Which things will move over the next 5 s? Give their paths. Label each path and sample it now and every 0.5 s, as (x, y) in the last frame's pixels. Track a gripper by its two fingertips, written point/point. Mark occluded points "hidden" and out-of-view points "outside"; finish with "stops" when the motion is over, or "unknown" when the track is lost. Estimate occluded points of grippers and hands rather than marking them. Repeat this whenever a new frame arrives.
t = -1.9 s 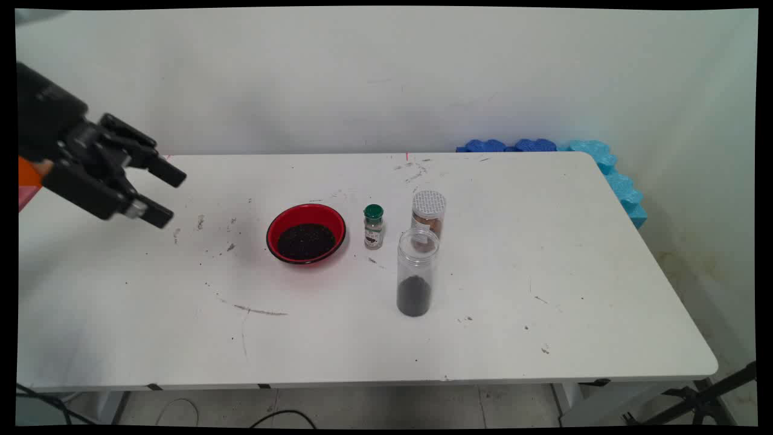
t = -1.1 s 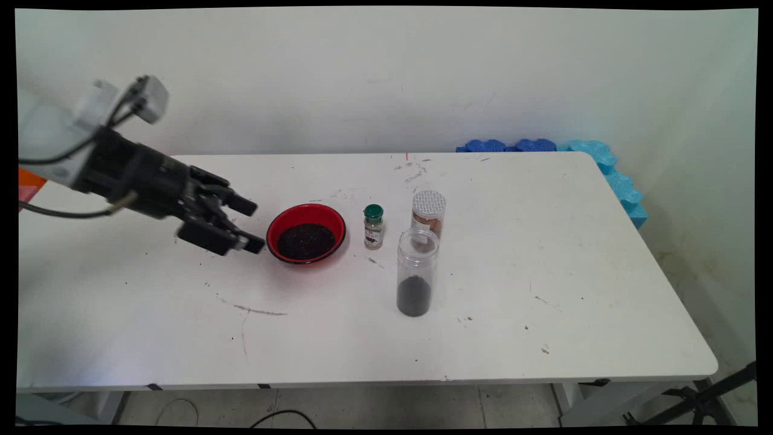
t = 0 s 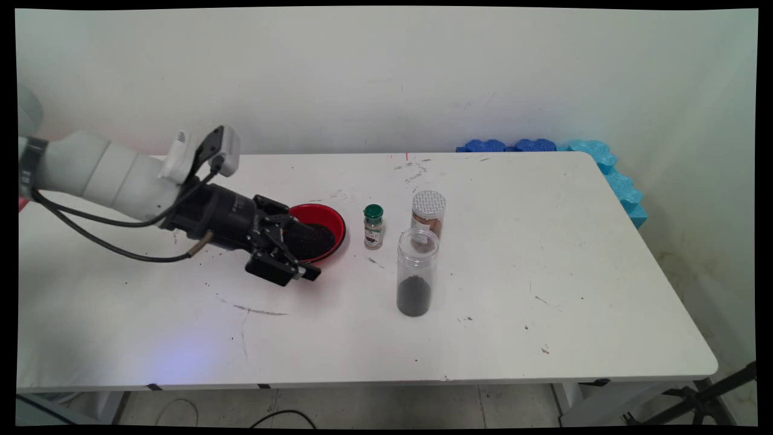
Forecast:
tall clear plastic jar: (415, 273) (415, 273) (415, 273) (415, 273) (415, 273) (415, 273) (415, 273) (419, 270) (413, 267) (391, 248) (349, 228)
black two-finger gripper: (318, 275)/(313, 233) (337, 276)/(331, 233) (356, 277)/(349, 233) (376, 279)/(368, 236) (396, 282)/(386, 241) (410, 283)/(401, 243) (420, 285)/(411, 246) (429, 279)/(422, 250) (425, 276)/(416, 250) (401, 257)/(395, 229) (357, 235)/(353, 210)

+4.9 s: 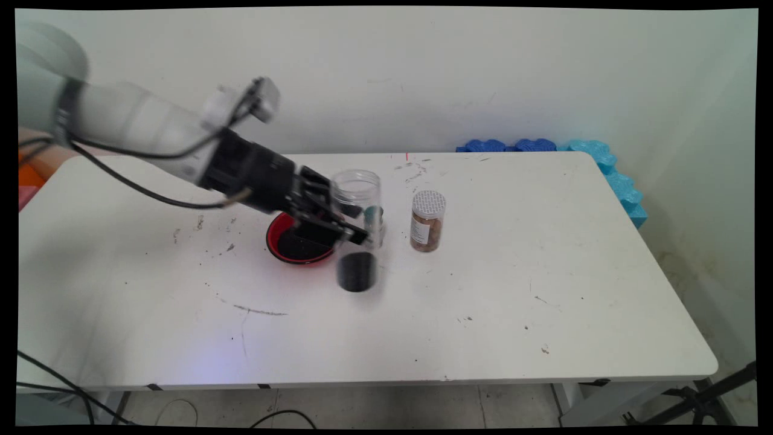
tall clear plastic jar: (356, 231) (297, 211) (259, 198) (252, 195) (246, 192) (251, 199) (264, 211) (277, 224) (292, 225) (308, 215) (313, 201)
black two-finger gripper: (365, 238)/(361, 213) (304, 215)/(303, 192) (265, 199)/(266, 178) (260, 192)/(261, 177) (256, 184)/(256, 176) (257, 191)/(262, 180) (263, 207)/(276, 188) (269, 223)/(290, 196) (278, 229)/(304, 197) (295, 225)/(316, 189) (300, 216)/(317, 179)

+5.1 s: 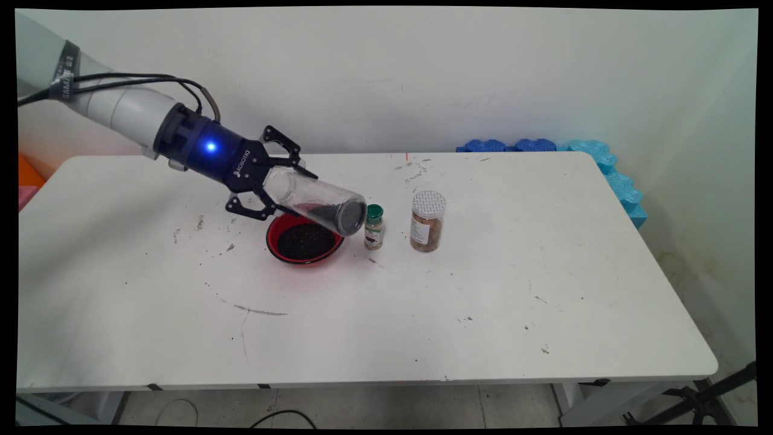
tall clear plastic jar: (314, 199) (319, 186) (322, 174) (322, 161) (322, 156) (325, 161) (332, 164) (343, 164) (351, 157) stops
black two-finger gripper: (301, 215)/(318, 178) (308, 203)/(317, 166) (309, 193)/(317, 157) (309, 182)/(315, 149) (310, 180)/(314, 148) (312, 185)/(316, 153) (319, 190)/(322, 157) (331, 190)/(333, 158) (339, 185)/(339, 153) stops

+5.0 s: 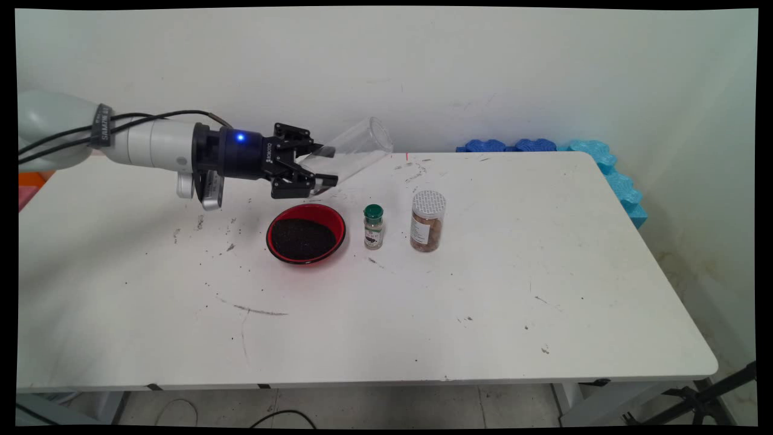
tall clear plastic jar: (345, 156) (342, 170) (339, 180) (336, 185) (333, 186) (333, 181) (332, 179) (332, 185) (341, 196) (350, 211) (358, 219)
black two-finger gripper: (337, 181)/(335, 152) (333, 193)/(333, 162) (329, 202)/(333, 167) (322, 202)/(333, 165) (320, 197)/(334, 163) (321, 184)/(338, 158) (324, 175)/(343, 159) (332, 178)/(345, 173) (353, 197)/(342, 180) (360, 221)/(352, 194) (369, 230)/(360, 202)

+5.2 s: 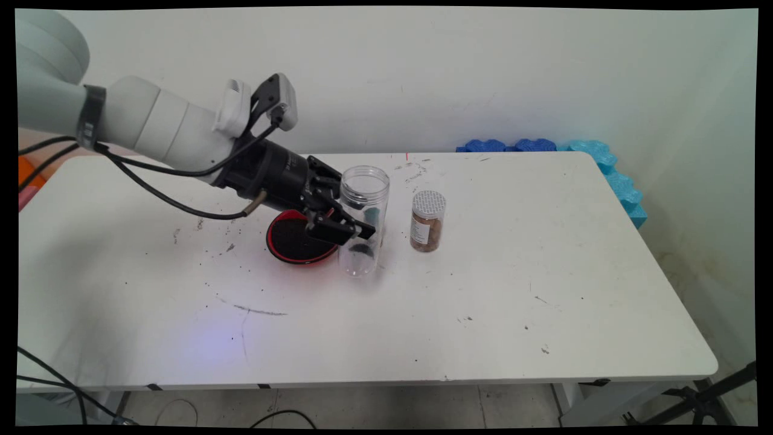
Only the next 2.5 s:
tall clear plastic jar: (361, 222) (369, 233) (376, 250) (379, 264) (378, 272) (377, 274)
black two-finger gripper: (372, 233)/(364, 205) (381, 242)/(372, 216) (388, 260)/(378, 232) (391, 274)/(378, 246) (391, 283)/(377, 249) (391, 286)/(376, 249)

